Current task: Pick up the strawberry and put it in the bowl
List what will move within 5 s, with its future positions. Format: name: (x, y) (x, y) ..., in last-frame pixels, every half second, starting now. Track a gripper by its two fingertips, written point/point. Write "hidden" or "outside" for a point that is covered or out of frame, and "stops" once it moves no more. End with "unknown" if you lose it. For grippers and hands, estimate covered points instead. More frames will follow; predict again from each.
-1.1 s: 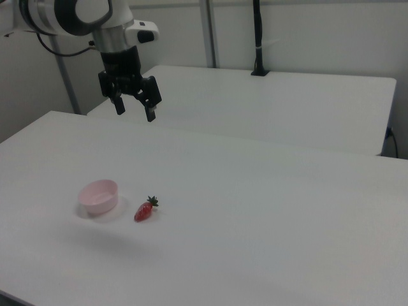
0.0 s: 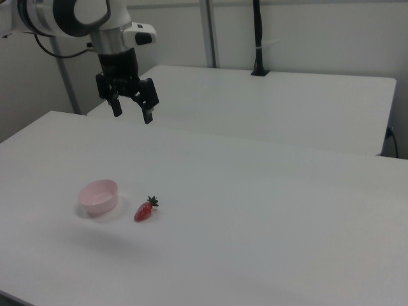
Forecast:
red strawberry: (145, 210) (145, 210) (145, 210) (145, 210) (145, 210) (145, 209) (143, 209) (127, 195) (100, 172) (99, 180) (104, 193)
gripper: (149, 122)/(121, 116) (157, 126)/(125, 123) (170, 167)/(140, 161) (165, 199)/(139, 193) (162, 210)/(137, 201) (159, 216)/(137, 207) (151, 216)/(141, 212) (143, 204)/(133, 201) (111, 174)/(101, 171) (94, 186)/(85, 183) (103, 188)/(91, 184)

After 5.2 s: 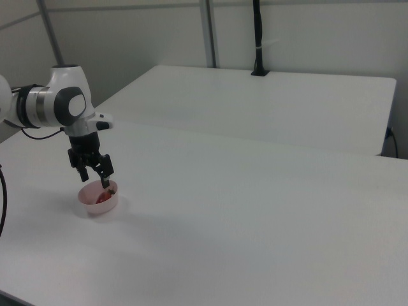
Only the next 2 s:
gripper: (106, 187)/(88, 182) (112, 168)/(92, 161) (113, 137)/(94, 129) (125, 126)/(106, 118) (154, 115)/(130, 108)

